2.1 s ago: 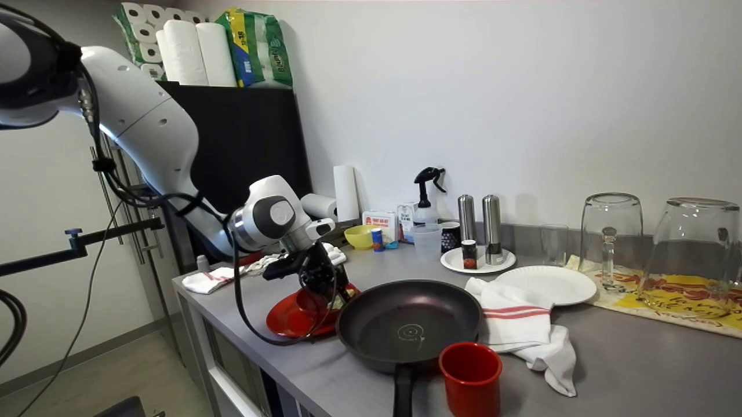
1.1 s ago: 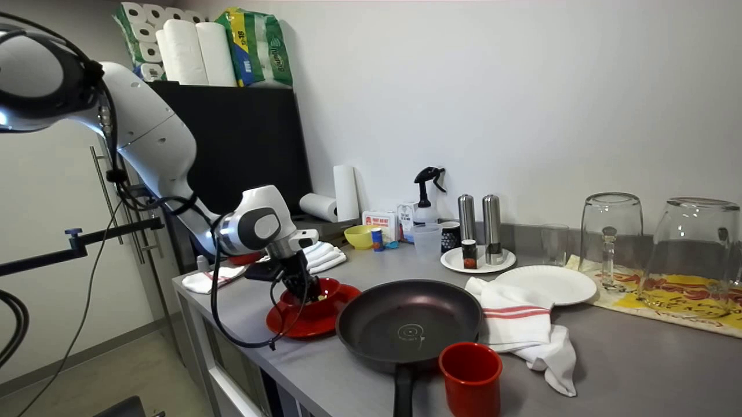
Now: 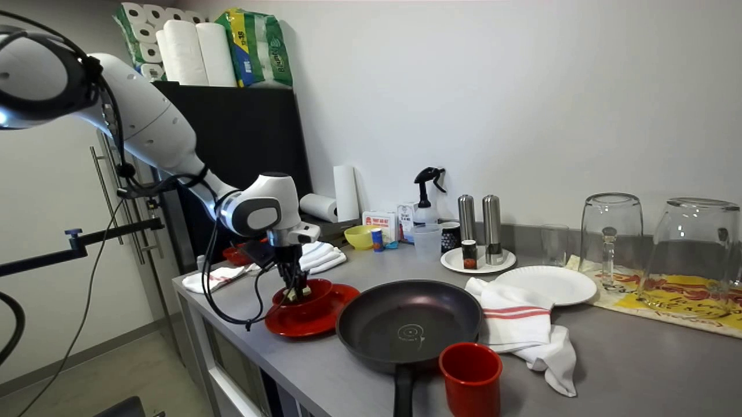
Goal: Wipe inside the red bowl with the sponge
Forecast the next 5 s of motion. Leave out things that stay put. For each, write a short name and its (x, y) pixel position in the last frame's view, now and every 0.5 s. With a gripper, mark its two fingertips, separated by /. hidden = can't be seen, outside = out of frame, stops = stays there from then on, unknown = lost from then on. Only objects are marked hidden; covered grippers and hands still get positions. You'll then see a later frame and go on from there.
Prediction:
yellow-green sponge: (298, 293) (298, 286) (299, 285) (300, 288) (303, 295) (311, 300) (319, 300) (323, 299) (325, 296) (323, 299) (316, 306)
red bowl: (303, 299) (303, 299) (303, 299) (303, 299) (303, 299) (308, 299) (316, 300) (321, 299) (324, 299) (320, 300) (315, 303)
gripper: (300, 299)/(292, 293) (300, 290)/(293, 283) (301, 291)/(294, 283) (301, 294)/(294, 285) (304, 304)/(297, 295) (314, 312)/(306, 304) (327, 312)/(316, 308) (330, 308)/(318, 307) (333, 298)/(320, 297) (330, 307)/(317, 306) (322, 313)/(310, 310)

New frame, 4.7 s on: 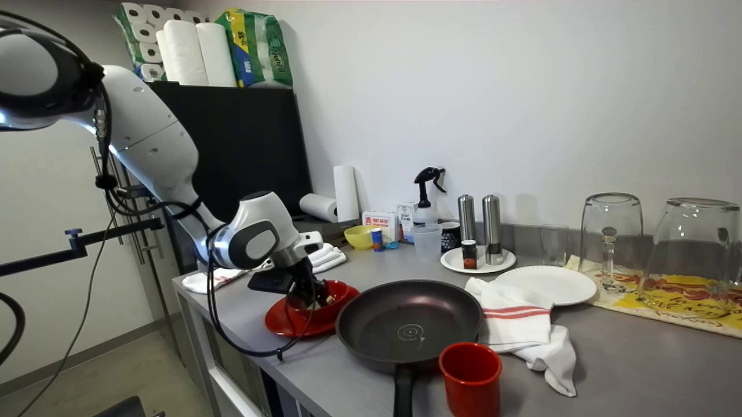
yellow-green sponge: (321, 301) (314, 308) (310, 312) (307, 317) (312, 311) (320, 303) (326, 296) (332, 291) (335, 286) (324, 278) (302, 249)
red bowl: (318, 300) (313, 304) (310, 309) (307, 313) (310, 310) (315, 305) (319, 301) (324, 297) stops
gripper: (326, 310)/(314, 308) (321, 314)/(309, 311) (319, 321)/(306, 319) (316, 322)/(303, 321) (315, 323)/(301, 323) (327, 311)/(314, 309) (333, 302)/(321, 300) (338, 296)/(326, 294) (341, 290)/(330, 288) (330, 288)/(319, 285) (309, 252)/(298, 250)

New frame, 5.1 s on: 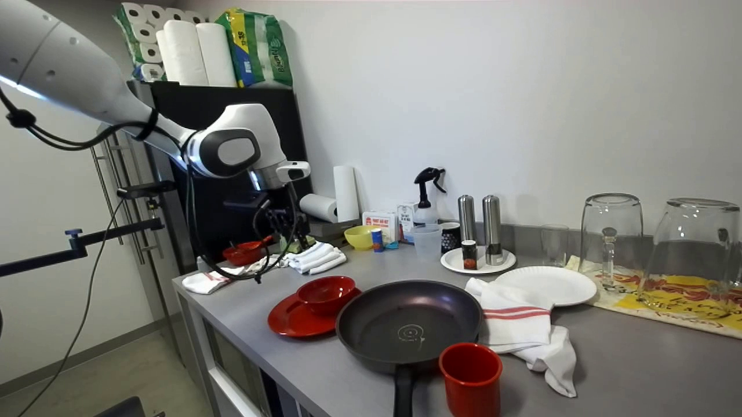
yellow-green sponge: (299, 244) (285, 259) (275, 284) (266, 310) (280, 316) (299, 325) (315, 336) (315, 347) (313, 351) stops
gripper: (307, 250)/(295, 248) (291, 264)/(280, 259) (277, 296)/(267, 288) (270, 320)/(259, 311) (286, 325)/(274, 317) (303, 334)/(292, 326) (320, 343)/(309, 334) (319, 359)/(310, 348) (317, 364)/(309, 352) (319, 366)/(305, 347) (308, 338)/(291, 320)

